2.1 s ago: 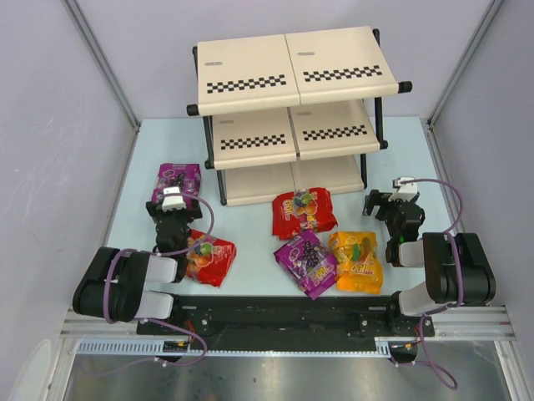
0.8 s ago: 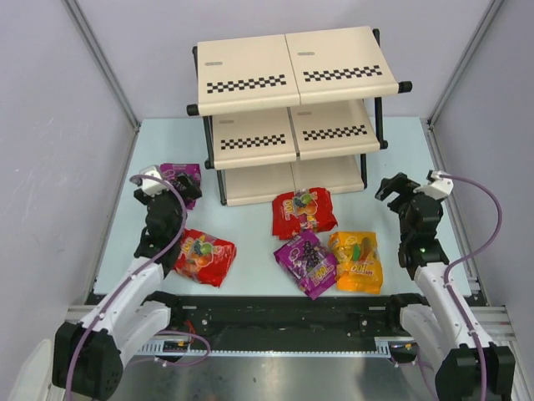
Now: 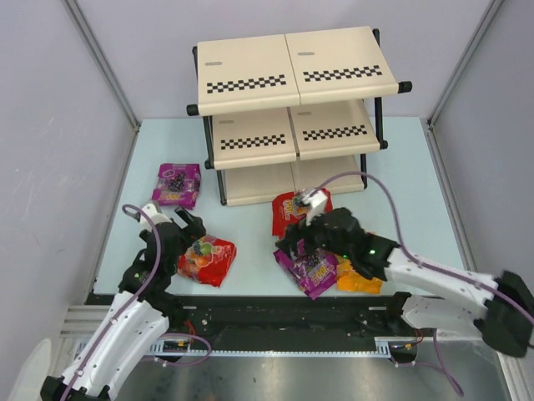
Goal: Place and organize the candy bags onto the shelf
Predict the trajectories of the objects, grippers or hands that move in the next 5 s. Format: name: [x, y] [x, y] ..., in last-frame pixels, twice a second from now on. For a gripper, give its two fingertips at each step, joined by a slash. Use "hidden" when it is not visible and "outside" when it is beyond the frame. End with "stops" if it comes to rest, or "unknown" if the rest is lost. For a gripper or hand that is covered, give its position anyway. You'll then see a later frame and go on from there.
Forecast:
red candy bag: [205, 257] [205, 257] [203, 258] [203, 260] [219, 256] [256, 233] [249, 167] [234, 95] [287, 38] [319, 42] [324, 50]
robot's left gripper: [176, 234]/[199, 219] [172, 225]/[196, 211] [170, 228]/[194, 214] [171, 229]/[195, 216] [171, 230]/[195, 216] [169, 227]/[193, 214] [174, 226]/[198, 213] [179, 223]/[203, 212] [182, 225]/[205, 214] [184, 226]/[207, 216] [187, 227]/[210, 217]
robot's right gripper: [278, 242]/[298, 226] [234, 241]/[251, 221] [214, 245]/[227, 227] [214, 257]/[219, 246] [221, 255]/[221, 255] [270, 233]/[270, 233] [274, 170]/[274, 170] [251, 99]/[251, 99] [314, 32]/[314, 32] [329, 41]/[329, 41] [349, 38]/[359, 42]

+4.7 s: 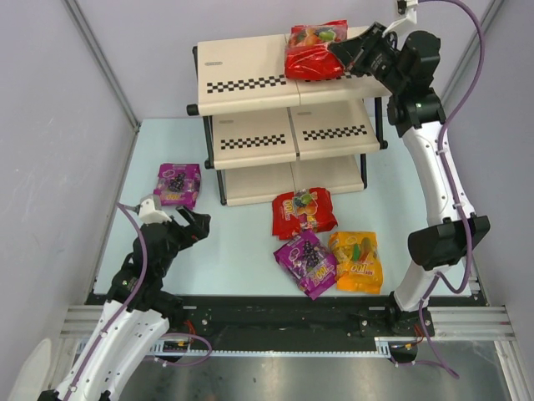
red candy bag: [316, 51] [329, 50] stops
red candy bag: [303, 212] [303, 212] [303, 212] [303, 212] [302, 214] [290, 214] [260, 235] [242, 258] stops
robot's left gripper: [185, 227]/[208, 216] [194, 224]/[217, 216] [242, 235]/[266, 231] [276, 215]/[300, 208] [290, 215]/[298, 212] [282, 211]/[282, 211] [252, 231]/[252, 231] [216, 227]/[243, 227] [216, 250]/[239, 244] [211, 249]/[234, 242] [208, 250]/[230, 242]
robot's right gripper: [332, 45]/[332, 45] [359, 42]/[377, 50] [406, 104]/[433, 109] [398, 158]/[426, 163] [394, 168]/[422, 173] [388, 177]/[418, 178] [354, 199]/[378, 192] [314, 235]/[333, 217] [267, 245]/[282, 224] [253, 248]/[261, 229] [253, 248]/[254, 247]

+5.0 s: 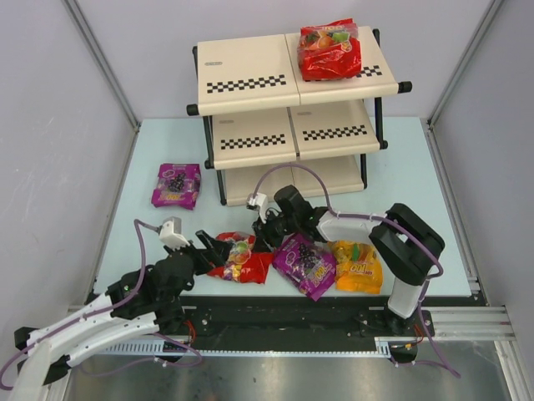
red candy bag: [241, 257] [249, 238] [241, 135] [251, 65] [265, 55] [272, 55] stops
robot's left gripper: [208, 250]/[230, 243] [200, 247]/[221, 238] [187, 244]/[207, 233] [200, 242]/[219, 232] [200, 242]/[218, 233] [201, 242]/[220, 234] [194, 173]/[221, 172] [214, 51]/[247, 54] [236, 20]/[268, 26] [244, 16]/[270, 19] [265, 40]/[273, 42]
robot's right gripper: [252, 250]/[255, 244] [261, 247]/[261, 247] [256, 148]/[256, 148] [269, 51]/[269, 51] [268, 50]/[268, 50] [278, 44]/[294, 42] [316, 8]/[336, 5] [320, 17]/[326, 16] [318, 32]/[321, 31] [309, 42]/[329, 36] [331, 23]/[358, 17]

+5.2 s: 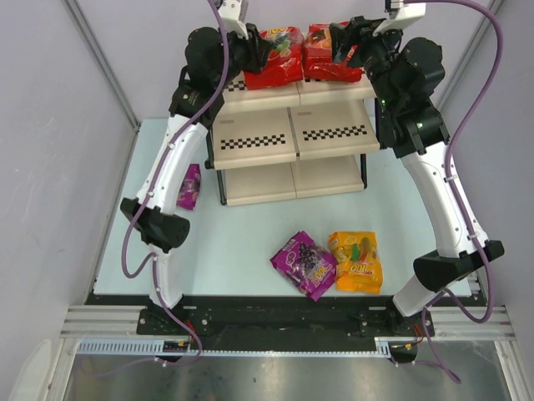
orange candy bag: [356, 261] [356, 261] [356, 261] [356, 261] [356, 261] [356, 261] [356, 261] [344, 258] [298, 274] [293, 293] [286, 317]
robot's left gripper: [265, 42]/[274, 44] [237, 26]/[268, 33] [221, 29]/[254, 35] [221, 51]/[253, 56] [165, 112]/[198, 113] [227, 227]/[250, 233] [253, 228]/[277, 237] [243, 224]/[267, 231] [229, 225]/[255, 231] [236, 224]/[262, 230] [263, 222]/[286, 236]
robot's right gripper: [334, 24]/[361, 20] [353, 20]/[381, 22] [379, 32]/[404, 36] [367, 36]/[395, 38] [399, 89]/[432, 94] [324, 229]/[350, 227] [334, 248]/[358, 250] [340, 247]/[340, 247] [290, 271]/[294, 264] [312, 249]/[327, 245] [309, 279]/[324, 274]

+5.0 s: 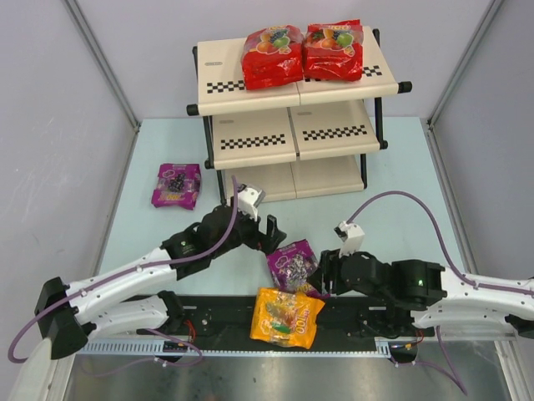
orange candy bag: [286, 317] [286, 317] [287, 318] [289, 310] [284, 252] [288, 198] [289, 165] [290, 142] [293, 131] [293, 126] [294, 124]
robot's left gripper: [261, 221]/[285, 234] [280, 262]/[291, 288] [287, 290]/[295, 314] [298, 307]/[298, 307] [285, 242]/[285, 242] [276, 195]/[276, 195] [274, 156]/[274, 156] [280, 131]/[280, 131] [280, 121]/[280, 121] [279, 113]/[280, 112] [272, 115]/[284, 105]
robot's right gripper: [308, 278]/[323, 273] [327, 263]/[343, 261] [330, 261]/[346, 258] [337, 258]/[352, 257] [346, 249]/[362, 249] [342, 247]/[359, 247] [340, 239]/[356, 239] [356, 237]/[373, 238] [359, 237]/[376, 239] [363, 237]/[381, 239] [362, 237]/[381, 239]

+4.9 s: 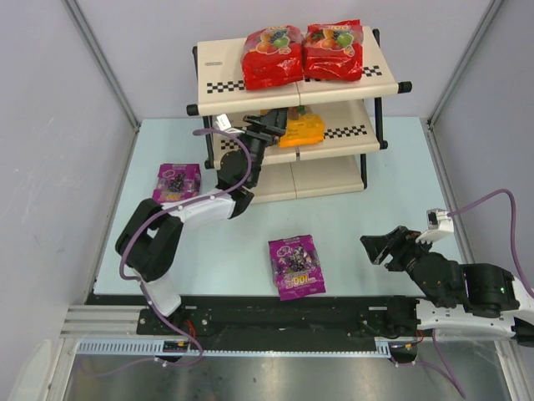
purple candy bag: [297, 267] [297, 267] [297, 267] [297, 267] [293, 269] [293, 269] [293, 269] [294, 268] [295, 263] [292, 258] [291, 258]
robot's left gripper: [273, 112]/[285, 102] [252, 140]/[265, 133] [248, 228]/[267, 229] [247, 242]/[270, 243] [287, 213]/[307, 224] [323, 239]/[329, 247] [330, 256]/[332, 260] [315, 261]/[317, 263] [290, 266]/[291, 267] [275, 261]/[276, 261] [276, 222]/[276, 222]
robot's right gripper: [362, 237]/[381, 239] [342, 241]/[367, 241] [314, 264]/[336, 263] [302, 274]/[320, 271] [299, 291]/[308, 287] [284, 295]/[284, 295] [280, 294]/[280, 294] [305, 284]/[305, 284] [317, 266]/[317, 266] [315, 256]/[315, 256] [298, 277]/[298, 277]

